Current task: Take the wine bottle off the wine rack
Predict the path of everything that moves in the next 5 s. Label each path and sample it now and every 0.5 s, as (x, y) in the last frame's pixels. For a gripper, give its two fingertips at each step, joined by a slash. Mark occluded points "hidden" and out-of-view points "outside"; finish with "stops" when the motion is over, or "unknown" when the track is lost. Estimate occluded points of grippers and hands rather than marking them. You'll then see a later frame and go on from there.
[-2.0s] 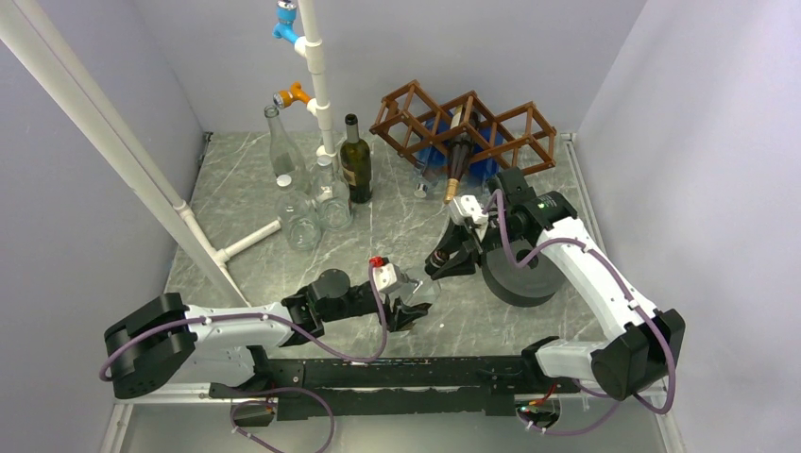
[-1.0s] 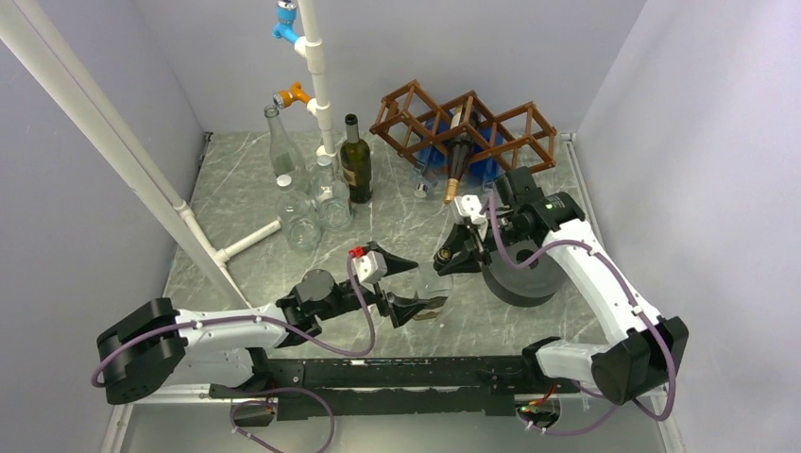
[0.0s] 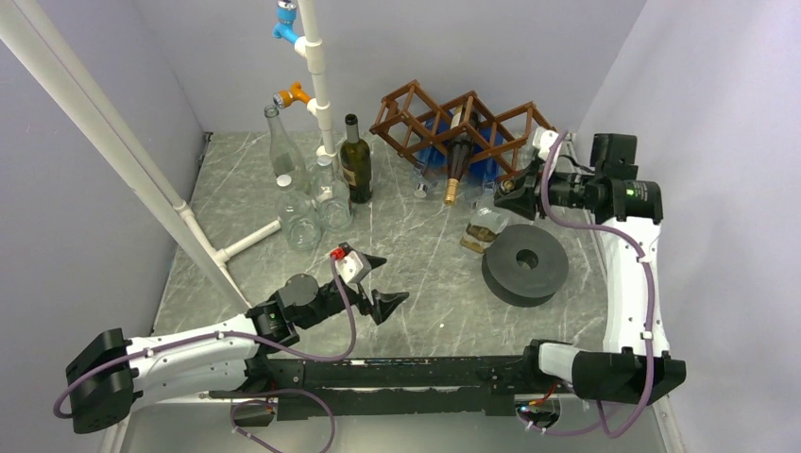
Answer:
clear glass liquor bottle with dark cap: (487, 223) (515, 203) (543, 184) (563, 171) (568, 170) (569, 172) (568, 178) (565, 184) stops
robot's right gripper: (495, 200)/(499, 189) (541, 160)/(549, 153) (570, 145)/(580, 140) (583, 141)/(593, 137) (587, 139)/(597, 136) (588, 141)/(598, 138) (582, 154)/(591, 152) (578, 155)/(588, 152) (573, 156)/(592, 150) (571, 153)/(602, 141) (577, 148)/(616, 130)

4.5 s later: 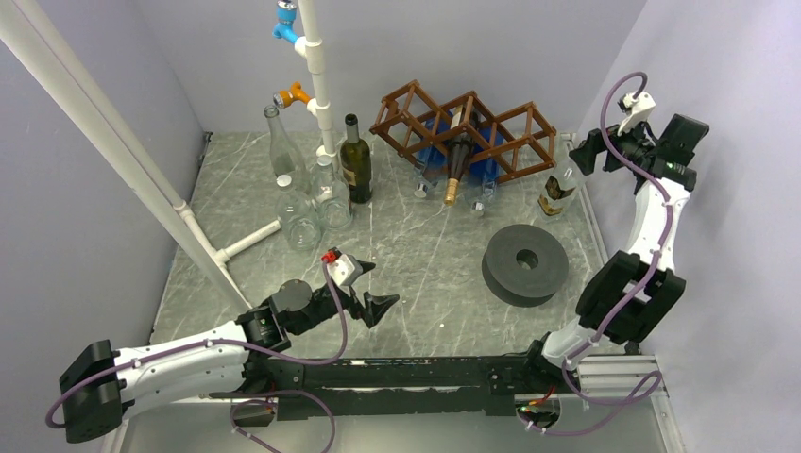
robot's left gripper: (375, 265)/(398, 294) (379, 257)/(402, 287) (377, 240)/(400, 267) (384, 229)/(405, 251) (391, 217)/(413, 230) (404, 190)/(429, 198) (405, 175)/(435, 178) (415, 158)/(448, 160) (424, 165)/(453, 169) (436, 171)/(462, 174) (443, 176)/(468, 179)
robot's right gripper: (571, 152)/(603, 139) (577, 149)/(617, 131) (566, 162)/(604, 144) (535, 193)/(563, 177) (517, 215)/(532, 197) (512, 227)/(526, 204) (507, 231)/(522, 207) (505, 234)/(521, 210) stops

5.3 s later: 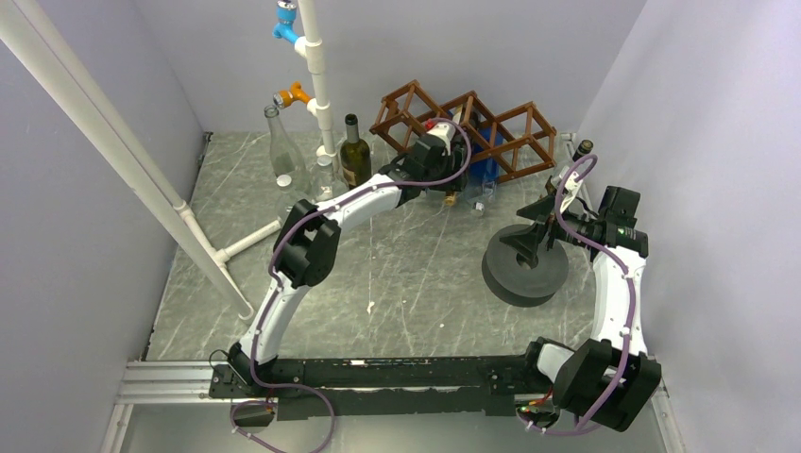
dark wine bottle with gold foil: (459, 149) (459, 149) (459, 150) (458, 154) (456, 160) (452, 169) (449, 174) (448, 176) stops
robot's left gripper: (445, 181)/(467, 182) (449, 179)/(467, 180) (452, 179)/(465, 179) (448, 183)/(461, 185) (443, 191)/(456, 193) (437, 199)/(449, 201) (434, 204)/(446, 205) (435, 205)/(447, 206) stops
robot's right gripper: (501, 236)/(517, 212) (500, 237)/(517, 212) (500, 237)/(517, 212) (500, 237)/(517, 212) (499, 238)/(516, 213) (499, 238)/(515, 213) (493, 237)/(509, 213) (471, 195)/(490, 184) (456, 160)/(479, 172) (447, 158)/(468, 175) (442, 157)/(461, 174)

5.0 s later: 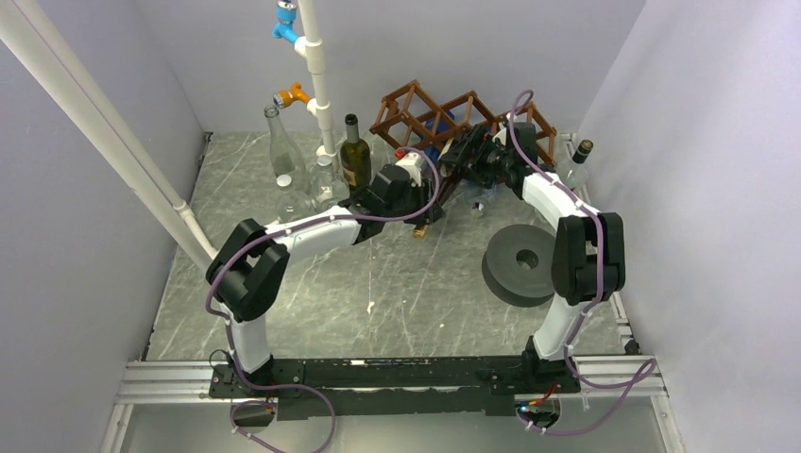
dark wine bottle with gold foil: (444, 180) (440, 189) (436, 198) (428, 213) (422, 229) (417, 240) (412, 246) (404, 251) (401, 255) (404, 261) (408, 265)
robot's left gripper: (433, 211)/(444, 213) (430, 217)/(442, 218) (426, 228)/(438, 231) (417, 244)/(429, 247) (408, 259)/(420, 262) (399, 270)/(412, 273) (395, 273)/(407, 276) (384, 276)/(397, 279) (381, 279)/(393, 283) (378, 286)/(390, 290) (382, 286)/(395, 289)
robot's right gripper: (441, 158)/(460, 175) (439, 163)/(454, 181) (437, 176)/(452, 193) (429, 194)/(445, 211) (422, 213)/(438, 227) (416, 227)/(432, 241) (415, 230)/(430, 246) (414, 229)/(427, 249) (412, 234)/(428, 233) (433, 259)/(430, 222) (427, 272)/(413, 232)

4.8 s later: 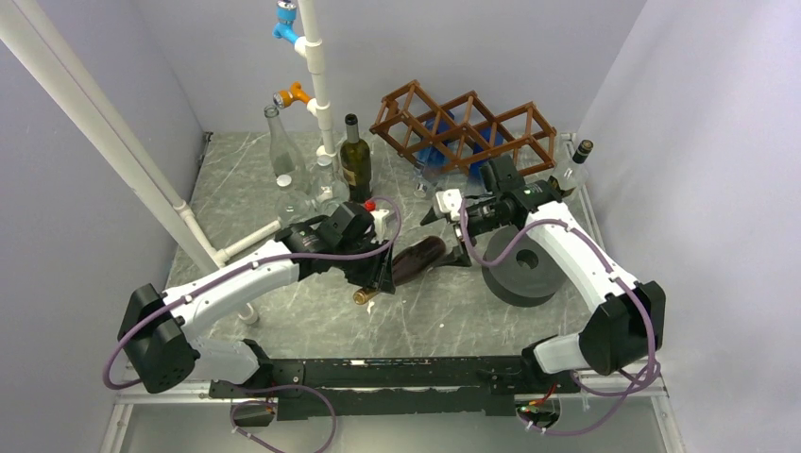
dark wine bottle with gold foil: (407, 264) (410, 266) (413, 268) (418, 265) (418, 264) (426, 259) (434, 254) (440, 251) stops
robot's left gripper: (381, 286)/(394, 289) (387, 285)/(399, 286) (391, 283)/(404, 284) (393, 282)/(406, 282) (393, 281)/(406, 280) (391, 267)/(413, 265) (376, 224)/(395, 240) (376, 210)/(395, 239) (406, 209)/(427, 238) (417, 204)/(436, 224) (430, 208)/(436, 215)
robot's right gripper: (431, 265)/(420, 226) (420, 277)/(405, 237) (416, 293)/(401, 256) (404, 292)/(393, 259) (402, 283)/(394, 258) (405, 278)/(398, 253) (415, 269)/(410, 245) (423, 253)/(423, 231) stops

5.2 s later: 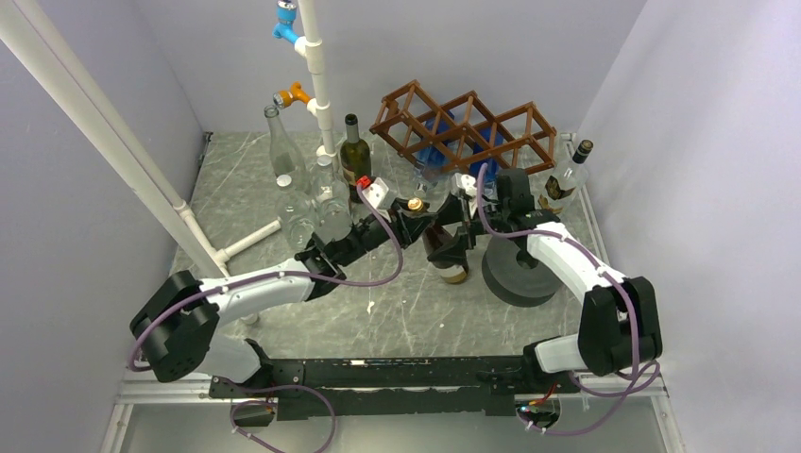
dark wine bottle with gold foil: (442, 248) (411, 229) (390, 214) (376, 202) (369, 192) stops
robot's left gripper: (429, 205)/(436, 212) (407, 188)/(415, 194) (385, 165)/(394, 171) (378, 150)/(387, 155) (371, 144)/(380, 149) (355, 123)/(382, 137) (337, 114)/(374, 130) (338, 139)/(371, 152) (349, 170)/(377, 178) (348, 209)/(374, 217) (344, 223)/(370, 230)
robot's right gripper: (428, 257)/(426, 225) (449, 243)/(449, 209) (454, 241)/(455, 208) (454, 242)/(455, 210) (454, 242)/(456, 210) (455, 242)/(457, 210) (458, 240)/(460, 208) (463, 236)/(467, 205) (463, 227)/(473, 202) (470, 214)/(491, 197) (476, 200)/(503, 193)

